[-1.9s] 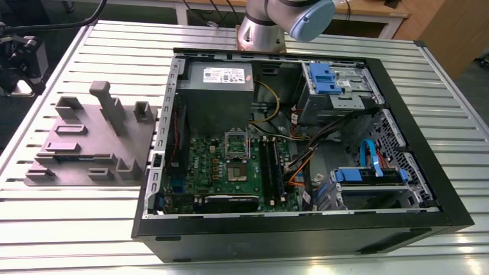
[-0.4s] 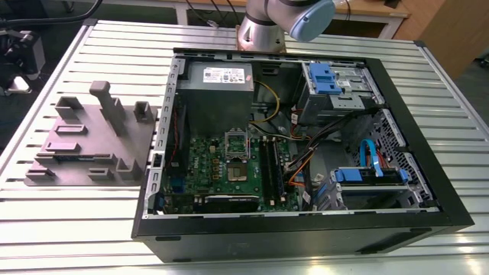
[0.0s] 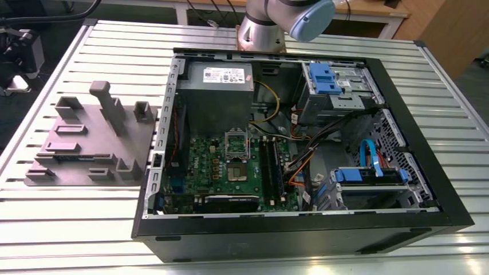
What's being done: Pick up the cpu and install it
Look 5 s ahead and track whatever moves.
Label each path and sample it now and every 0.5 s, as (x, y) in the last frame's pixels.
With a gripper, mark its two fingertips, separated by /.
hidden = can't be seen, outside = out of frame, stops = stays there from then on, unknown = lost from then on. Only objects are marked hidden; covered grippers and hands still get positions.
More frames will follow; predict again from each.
silver square CPU: (18, 84) (17, 83) (16, 82) (15, 81) (15, 80) (14, 80) (13, 80) (13, 79) stops
gripper: (38, 92)/(14, 91) (38, 91)/(13, 90) (37, 90)/(13, 89) (37, 90)/(12, 89) (36, 89)/(12, 88) (36, 88)/(11, 87) (35, 88)/(10, 87) (34, 87)/(10, 86) (34, 86)/(9, 85) stops

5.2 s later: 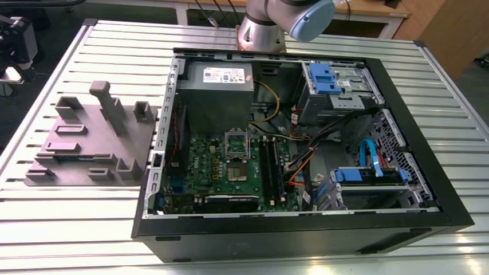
silver square CPU: (10, 75) (8, 73) (7, 71) (6, 69) (5, 67) (3, 65) (2, 63) (1, 61) stops
gripper: (32, 83)/(6, 82) (30, 82)/(5, 81) (29, 80)/(3, 79) (27, 78)/(1, 77) (26, 77)/outside (24, 75)/outside (22, 72)/outside (20, 70)/outside stops

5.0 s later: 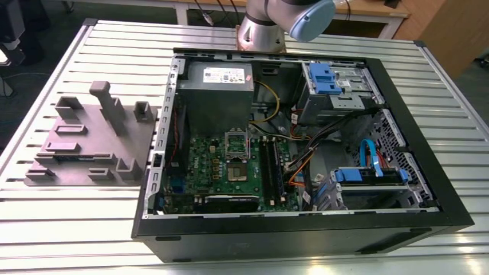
gripper: (19, 66)/outside (22, 66)/outside (22, 66)/outside (21, 66)/outside (19, 63)/outside (15, 58)/outside (11, 53)/outside stops

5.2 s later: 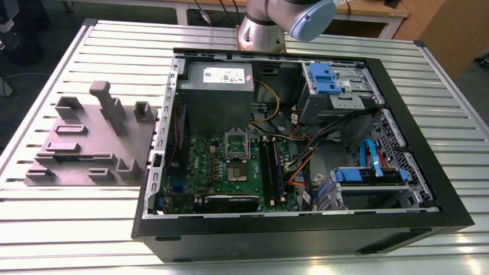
gripper: (13, 51)/outside (13, 51)/outside (12, 50)/outside (11, 48)/outside (11, 48)/outside (9, 46)/outside stops

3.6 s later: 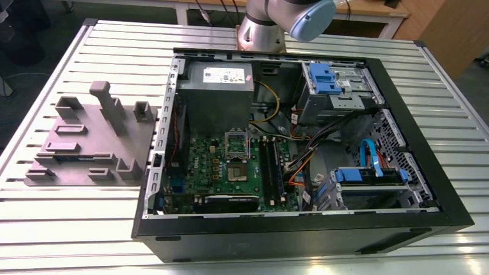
gripper: (7, 44)/outside (7, 43)/outside (7, 42)/outside (9, 43)/outside (9, 43)/outside (8, 42)/outside (6, 39)/outside (3, 35)/outside stops

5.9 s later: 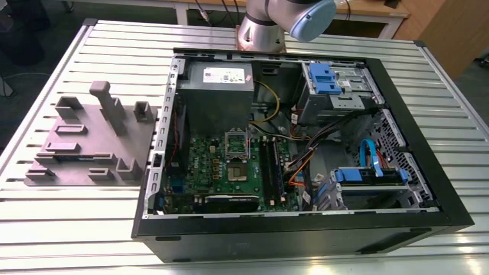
silver square CPU: hidden hidden hidden hidden hidden (2, 22) (3, 22) (4, 22) (11, 22) (16, 22) (18, 22)
gripper: (6, 34)/outside (7, 34)/outside (8, 34)/outside (11, 34)/outside (22, 34)/outside (23, 34)/outside (24, 34)/outside (24, 35)/outside (31, 35)/(1, 33) (34, 35)/(3, 33) (38, 35)/(7, 33)

